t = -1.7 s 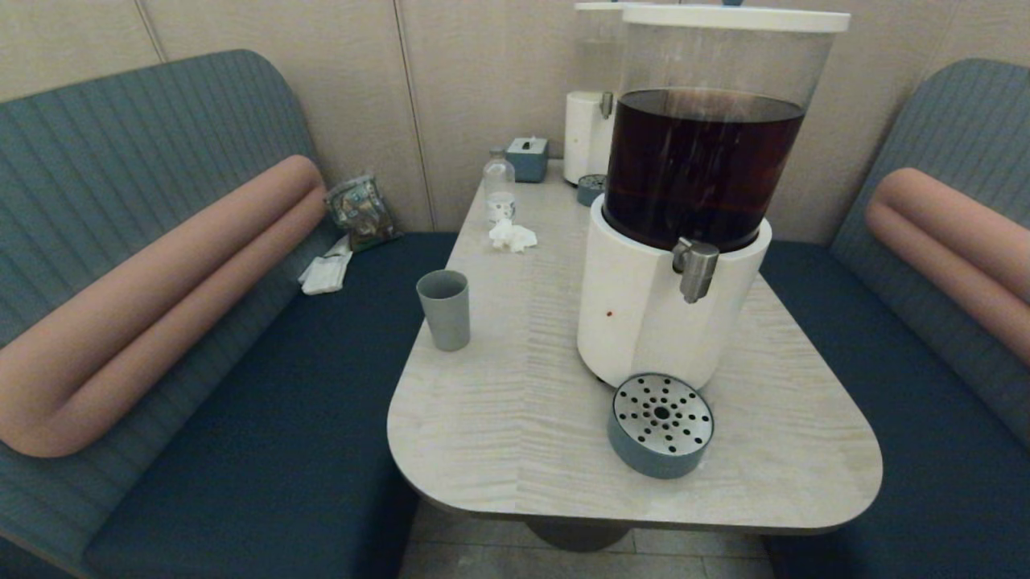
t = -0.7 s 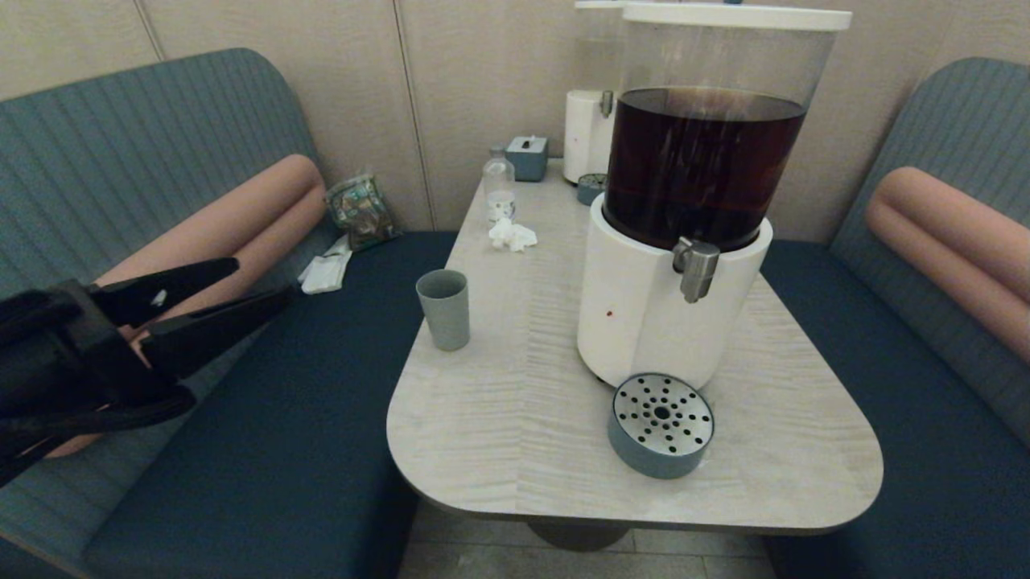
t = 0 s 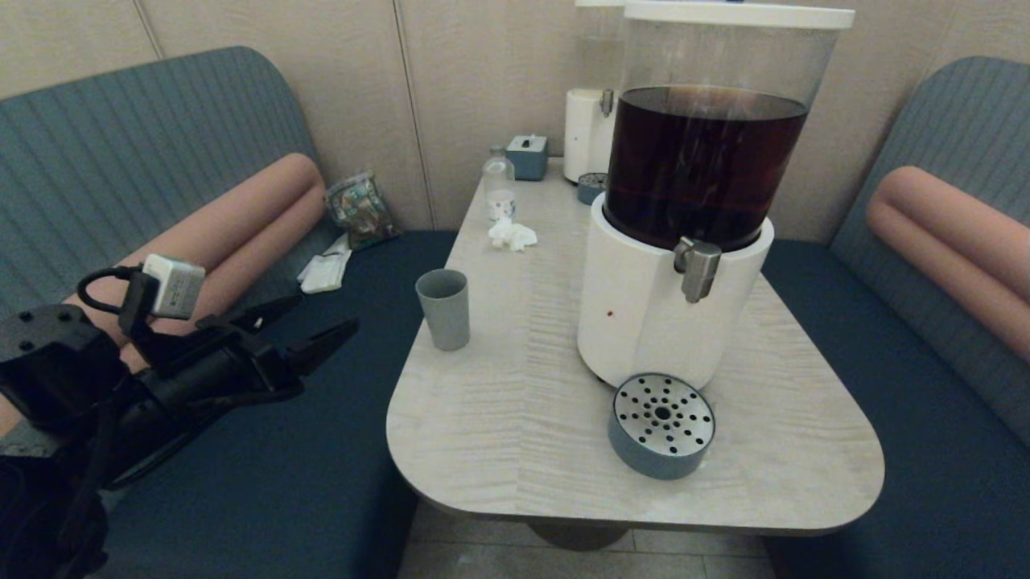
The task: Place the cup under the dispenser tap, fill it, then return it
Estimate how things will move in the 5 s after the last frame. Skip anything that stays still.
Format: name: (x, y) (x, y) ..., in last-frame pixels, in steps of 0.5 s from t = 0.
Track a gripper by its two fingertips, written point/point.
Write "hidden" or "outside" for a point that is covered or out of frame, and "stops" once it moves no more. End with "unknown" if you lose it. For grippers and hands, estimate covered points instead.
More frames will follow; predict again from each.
robot's left gripper: (297, 297)/(352, 318) (342, 342)/(384, 365) (367, 372)/(400, 394) (383, 320)/(418, 343) (419, 305)/(453, 331) (422, 287)/(458, 309) (426, 286)/(463, 306) (431, 282)/(468, 302) (432, 280)/(469, 299) (433, 280)/(469, 299) (438, 283)/(461, 295)

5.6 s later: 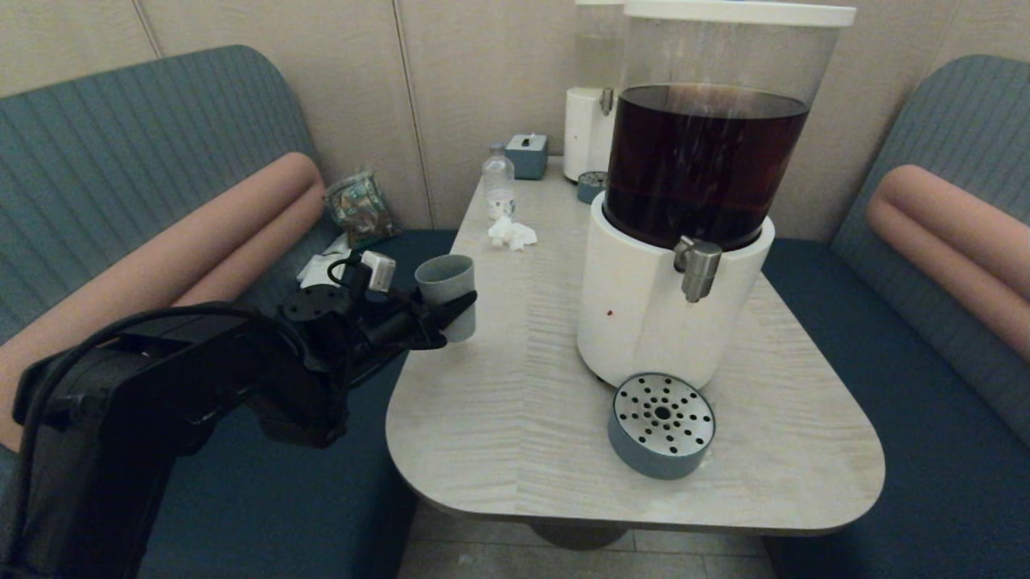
gray cup: (447, 298) (507, 314) (567, 330) (620, 343) (642, 347) (647, 360) (651, 367) (658, 367) (664, 368) stops
robot's left gripper: (448, 279)/(471, 291) (501, 290)/(527, 308) (568, 300)/(603, 323) (622, 316)/(660, 343) (641, 317)/(680, 341) (644, 332)/(681, 355) (647, 341)/(683, 364) (649, 342)/(685, 365) (646, 349)/(687, 376) (647, 348)/(698, 383) (645, 353)/(701, 392)

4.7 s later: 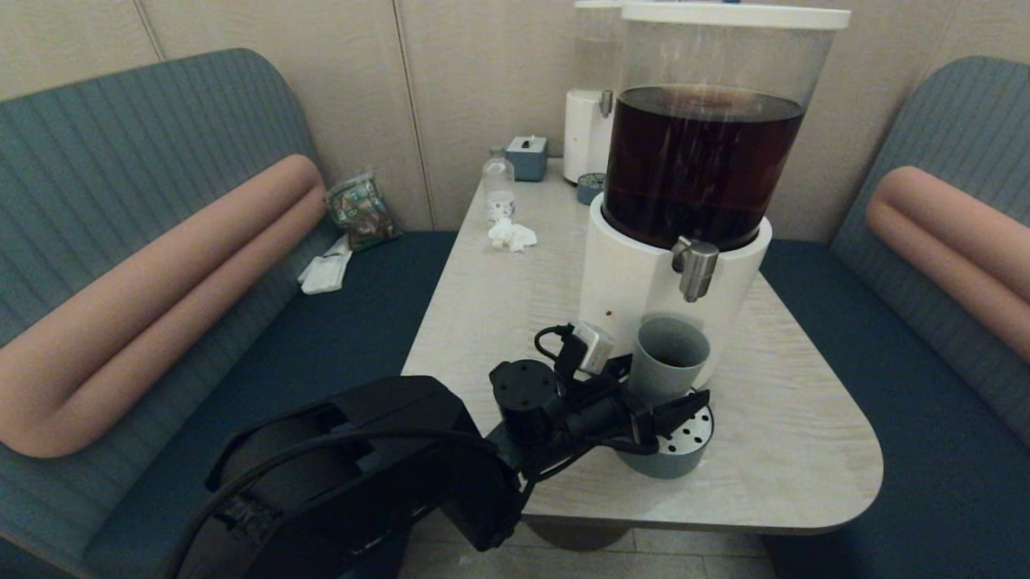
robot's left gripper: (647, 349)/(700, 386) (642, 357)/(699, 396) (636, 362)/(695, 404) (627, 371)/(687, 414) (612, 390)/(673, 437) (586, 393)/(651, 446) (479, 314)/(551, 346) (198, 235)/(258, 221) (69, 266)/(89, 262) outside outside

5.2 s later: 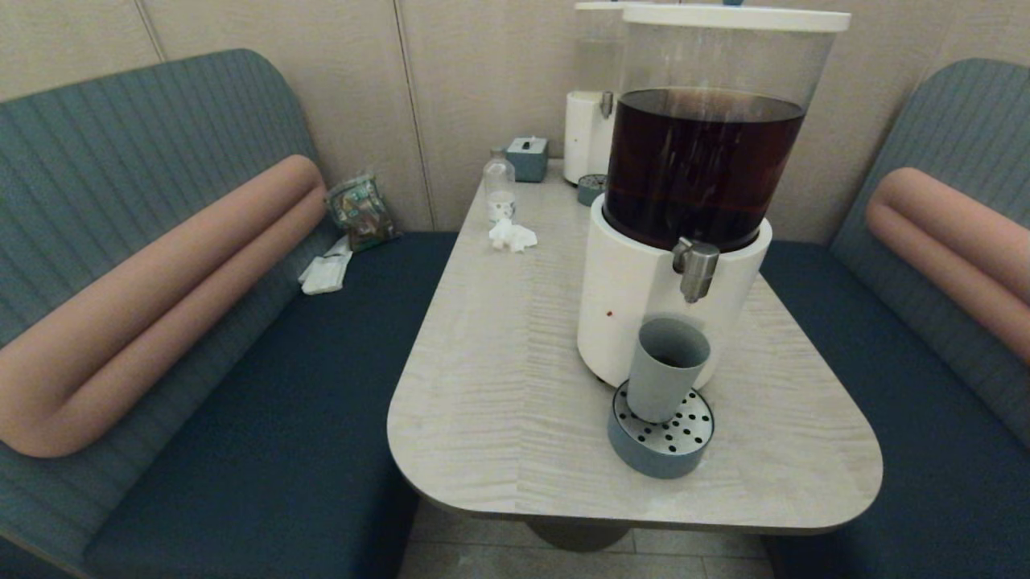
robot's right gripper: outside outside outside outside outside outside outside (881, 191)/(882, 192) (828, 209)/(829, 209) (774, 212)/(775, 212) (728, 201)/(730, 201)

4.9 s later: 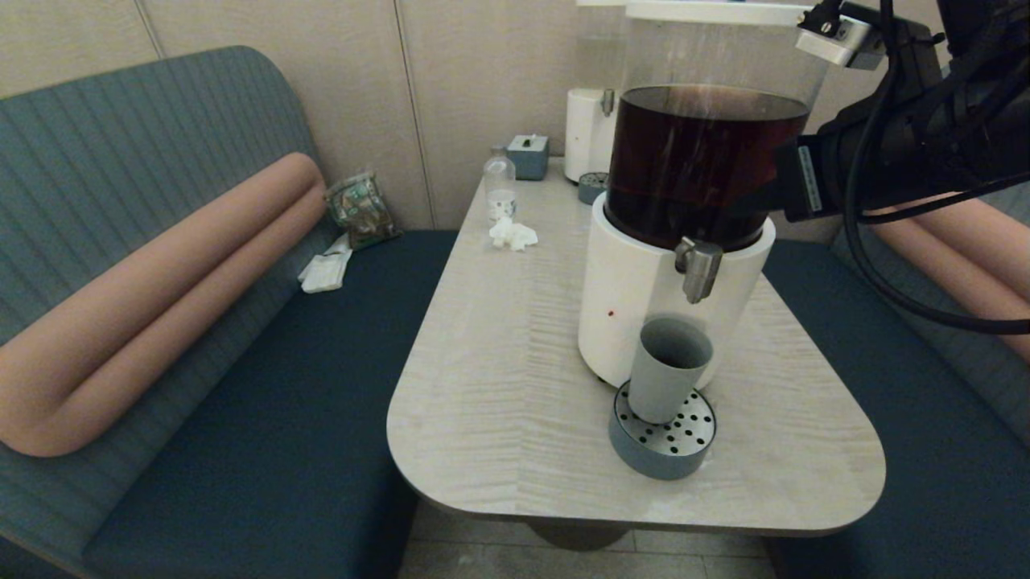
robot's right gripper: (732, 202)/(734, 202) (715, 213)/(717, 213) (703, 221)/(705, 220) (695, 229)/(697, 228) (676, 233)/(678, 232) (673, 234)/(675, 234) (672, 227)/(674, 227) (688, 214)/(690, 214) (719, 210)/(721, 210) (789, 226)/(791, 226) (922, 220)/(925, 221)

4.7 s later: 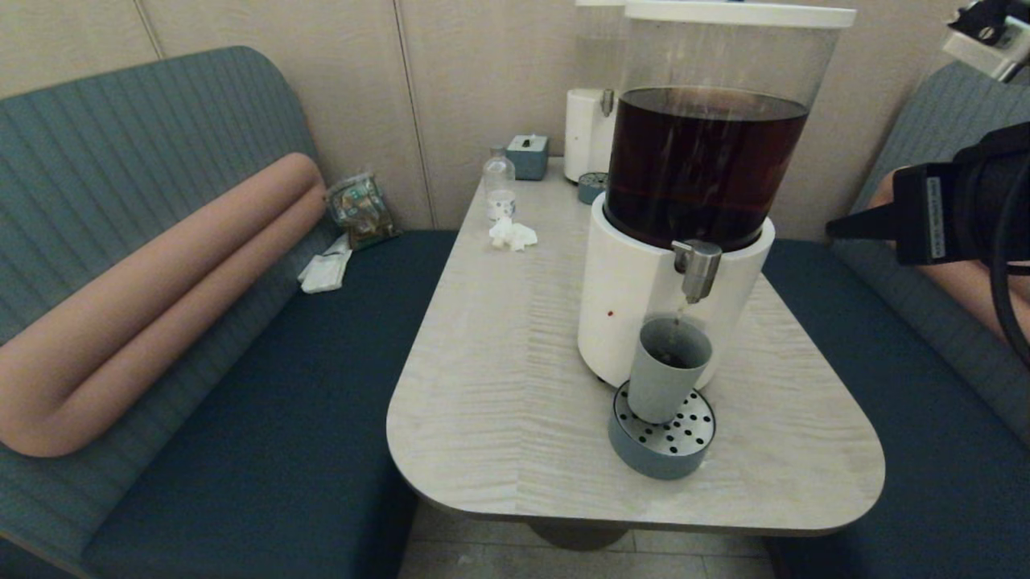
robot's right gripper: (827, 223)/(830, 223) (982, 228)/(985, 229) outside outside outside outside (1018, 244)/(1020, 245) (827, 224)/(830, 224) (727, 214)/(730, 213) (680, 222)/(682, 221) (668, 234)/(670, 233)

